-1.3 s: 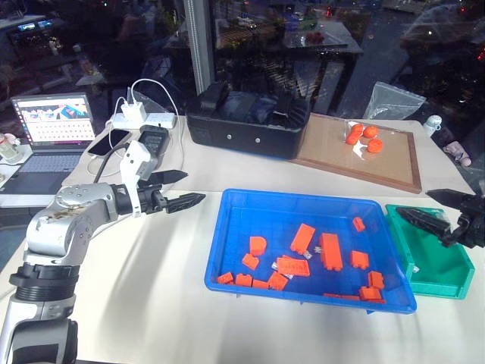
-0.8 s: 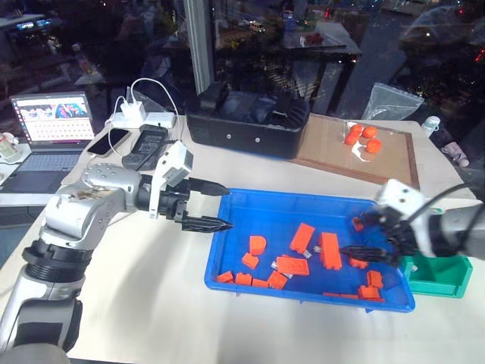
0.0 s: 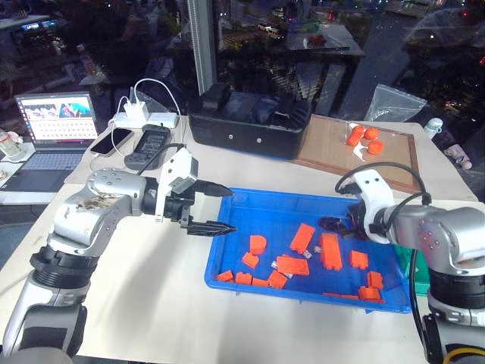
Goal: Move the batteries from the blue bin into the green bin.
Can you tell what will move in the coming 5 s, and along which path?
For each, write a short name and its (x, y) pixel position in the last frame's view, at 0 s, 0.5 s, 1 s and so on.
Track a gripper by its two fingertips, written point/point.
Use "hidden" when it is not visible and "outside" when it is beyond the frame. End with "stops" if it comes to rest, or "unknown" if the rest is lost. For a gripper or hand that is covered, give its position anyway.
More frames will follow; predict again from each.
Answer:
grey battery: (325, 251) (324, 253) (323, 255) (323, 256) (323, 256) (351, 235) (379, 214) (404, 222) (416, 252) (416, 253) hidden
long orange block: (330, 251) (334, 246) (337, 241) (337, 237) (337, 237) (340, 237) (342, 238) (341, 237) (336, 235) stops
left gripper: (234, 193)/(237, 229) (236, 194)/(239, 229) (238, 194)/(240, 230) (239, 194)/(242, 230) (242, 190)/(244, 224) (244, 189)/(247, 223) (247, 187)/(249, 222) (249, 186)/(251, 221) (248, 188)/(250, 222) (244, 189)/(247, 224) (241, 191)/(244, 226)
right gripper: (321, 220)/(318, 223) (323, 220)/(320, 223) (324, 220)/(321, 224) (330, 215)/(325, 221) (323, 228)/(308, 256) (349, 217)/(339, 235) (375, 205)/(369, 214) (401, 205)/(396, 217) (385, 207)/(375, 231) (326, 205)/(313, 231) (307, 231)/(297, 251)

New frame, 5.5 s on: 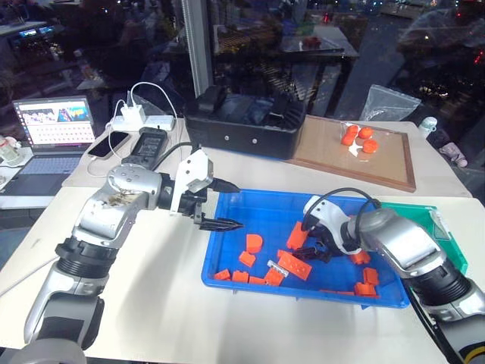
grey battery: (298, 249) (310, 230) (386, 232) (417, 245) (417, 253) (417, 253) (417, 253) hidden hidden hidden hidden
grey battery: (278, 268) (278, 268) (278, 268) (278, 268) (278, 268) (278, 268) (279, 268) (284, 263) (286, 260) (283, 260) (298, 241)
rectangular orange block: (298, 237) (304, 221) (304, 218) (305, 217) (305, 217) (305, 217) (305, 217) hidden (305, 217) stops
flat orange brick: (294, 265) (294, 265) (294, 265) (294, 265) (294, 265) (294, 265) (295, 265) (299, 263) (302, 262) (306, 262) (311, 262)
square orange block: (273, 278) (273, 278) (273, 278) (273, 278) (273, 278) (273, 278) (273, 276) (273, 269) (274, 264) stops
left gripper: (240, 190)/(243, 225) (243, 190)/(246, 224) (251, 190)/(252, 225) (252, 191)/(252, 226) (247, 194)/(248, 228) stops
right gripper: (297, 249)/(293, 254) (318, 232)/(314, 236) (390, 224)/(391, 239) (362, 216)/(357, 243) (295, 234)/(288, 261) (275, 255)/(270, 270) (276, 260)/(271, 268) (285, 248)/(278, 263) (292, 243)/(284, 265) (288, 259)/(282, 269) (303, 243)/(299, 248)

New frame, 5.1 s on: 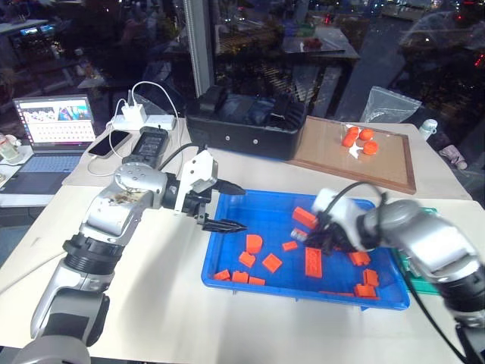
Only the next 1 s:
grey battery: (302, 237) (353, 245) (405, 254)
left gripper: (246, 193)/(248, 228) (249, 181)/(254, 216) (253, 168)/(260, 203)
right gripper: (307, 238)/(303, 243) (370, 217)/(353, 226) (433, 196)/(403, 210)

